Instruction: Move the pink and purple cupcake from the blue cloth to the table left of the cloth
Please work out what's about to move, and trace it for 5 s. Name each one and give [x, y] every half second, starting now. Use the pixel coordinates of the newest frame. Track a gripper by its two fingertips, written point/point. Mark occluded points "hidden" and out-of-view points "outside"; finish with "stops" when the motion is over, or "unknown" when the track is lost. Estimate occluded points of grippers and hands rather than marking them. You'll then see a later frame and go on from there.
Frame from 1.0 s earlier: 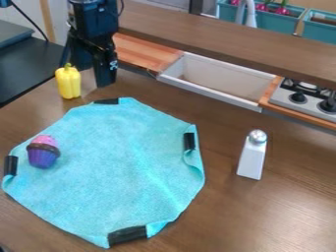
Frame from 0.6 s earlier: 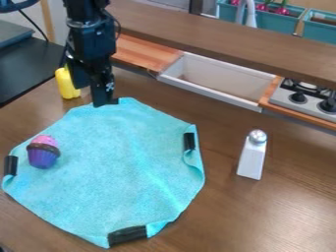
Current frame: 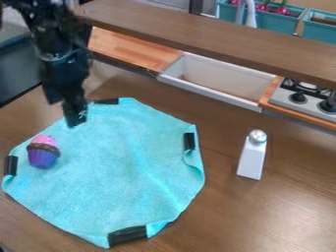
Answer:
pink and purple cupcake: [43, 152] [43, 152] [43, 152] [43, 152] [43, 153] [40, 153] [37, 153] [31, 150] [28, 134] [9, 128] [2, 129]
black robot gripper: [54, 102]/[76, 125] [38, 113]/[62, 131] [29, 118]/[54, 134] [30, 125]/[55, 138] [32, 130]/[57, 145] [32, 133]/[54, 144] [33, 137]/[50, 144] [26, 134]/[44, 142] [21, 118]/[38, 127] [4, 116]/[14, 125] [0, 117]/[3, 125]

